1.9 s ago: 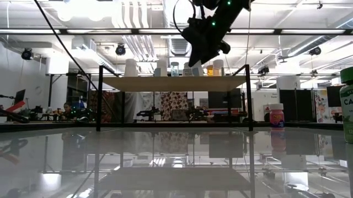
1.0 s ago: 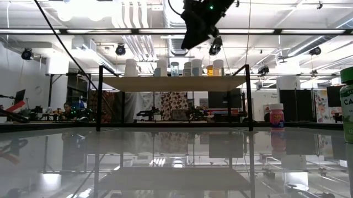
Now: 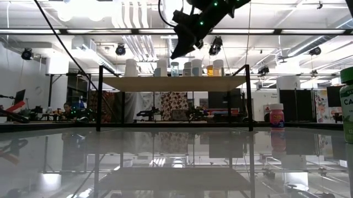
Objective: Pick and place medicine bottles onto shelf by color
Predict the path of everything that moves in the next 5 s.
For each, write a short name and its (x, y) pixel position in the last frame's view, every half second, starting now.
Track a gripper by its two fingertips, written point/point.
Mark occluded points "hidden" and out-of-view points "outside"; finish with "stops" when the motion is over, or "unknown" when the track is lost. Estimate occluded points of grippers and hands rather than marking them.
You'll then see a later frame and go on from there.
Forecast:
clear teal bottle with white cap: (175, 70) (175, 70) (175, 70) (175, 70) (175, 70) (177, 69) (177, 68) (182, 67) (184, 67) stops
robot's right gripper: (171, 61)/(171, 61) (172, 62)/(172, 62) (171, 62)/(171, 62) (171, 64)/(171, 64) (172, 64)/(172, 64) (173, 66)/(173, 66) (173, 66)/(173, 66) (174, 64)/(174, 64) (178, 50)/(178, 50) (188, 54)/(188, 54) (182, 60)/(182, 60)

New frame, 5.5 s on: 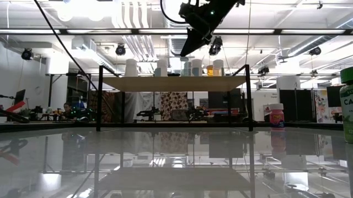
pink bottle with white cap: (276, 115) (276, 115) (276, 115) (276, 115) (276, 115) (276, 115) (276, 115) (276, 115) (276, 115) (277, 115) (265, 94)
robot's right gripper: (181, 59)/(181, 59) (180, 62)/(180, 62) (177, 61)/(177, 61) (188, 43)/(188, 43) (241, 47)/(241, 47) (274, 58)/(274, 58) (281, 82)/(282, 82) (274, 97)/(286, 97) (271, 105)/(287, 103) (269, 111)/(282, 110) (267, 106)/(276, 106)

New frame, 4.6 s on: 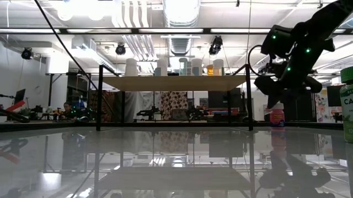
pink bottle with white cap: (277, 115) (262, 88) (247, 61) (233, 34) (188, 36) (164, 47) (154, 64) (151, 71) stops
robot's right gripper: (270, 111)/(281, 110) (264, 99)/(273, 99) (251, 61)/(258, 61) (228, 31)/(234, 33) (181, 25)/(187, 29) (154, 44)/(159, 47) (147, 68)/(153, 69) (146, 68)/(154, 70) (164, 20)/(171, 28) outside outside/(312, 11)

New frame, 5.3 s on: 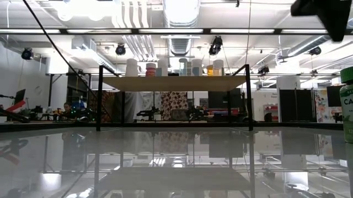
green bottle with green cap: (350, 105) (350, 105) (351, 100) (240, 28) (173, 11) (168, 37) (170, 60) (174, 64) (179, 67) (182, 71) (181, 73)
robot's right gripper: outside/(342, 39) outside/(343, 79) outside/(350, 81) outside/(254, 5) outside/(173, 2) (170, 29)/(176, 33) (171, 52)/(176, 54) (176, 58)/(181, 59) (176, 60)/(182, 60) (174, 56)/(179, 56) (178, 26)/(181, 33)

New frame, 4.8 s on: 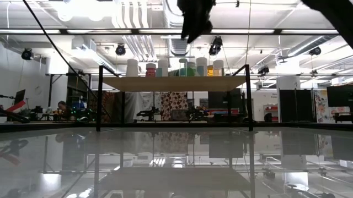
white bottle with blue label: (162, 69) (162, 69) (162, 69) (162, 69) (162, 69) (162, 69) (160, 69) (158, 69) (154, 69) (151, 69) (149, 69)
robot's left gripper: outside outside (164, 18)/(164, 18) (175, 46)/(171, 53) (178, 39)/(175, 43) (178, 44)/(173, 46) (182, 61)/(178, 64) (183, 65)/(178, 68) (174, 51)/(171, 54) (180, 66)/(176, 70) (179, 73)/(175, 76)
robot's right gripper: (182, 45)/(187, 48) (176, 23)/(178, 29) (181, 22)/(182, 30) (186, 28)/(188, 34) (189, 28)/(191, 35) (188, 28)/(191, 36) (191, 39)/(194, 46) stops

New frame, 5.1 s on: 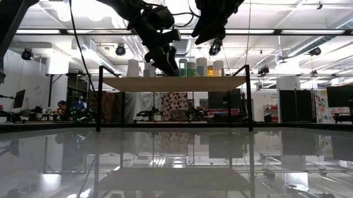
green bottle with green cap: (179, 74) (177, 74) (175, 53) (171, 30) (167, 20) (167, 20) (168, 22) (168, 28) (168, 43) (169, 57) (168, 60)
robot's left gripper: (179, 74)/(175, 77) (179, 75)/(175, 77) (177, 63)/(174, 66) (170, 30)/(169, 31) (163, 18)/(164, 17) (167, 20)/(169, 20) (167, 24)/(169, 23) (167, 27)/(169, 27) (167, 41)/(169, 41) (167, 58)/(170, 59) (165, 61)/(170, 61)
robot's right gripper: (191, 40)/(194, 46) (191, 40)/(194, 46) (191, 40)/(194, 46) (181, 29)/(184, 35) (176, 13)/(180, 19) (170, 13)/(174, 19) (172, 16)/(173, 18) (173, 21)/(173, 21) (174, 35)/(178, 39) (174, 56)/(179, 58) (176, 55)/(181, 57)

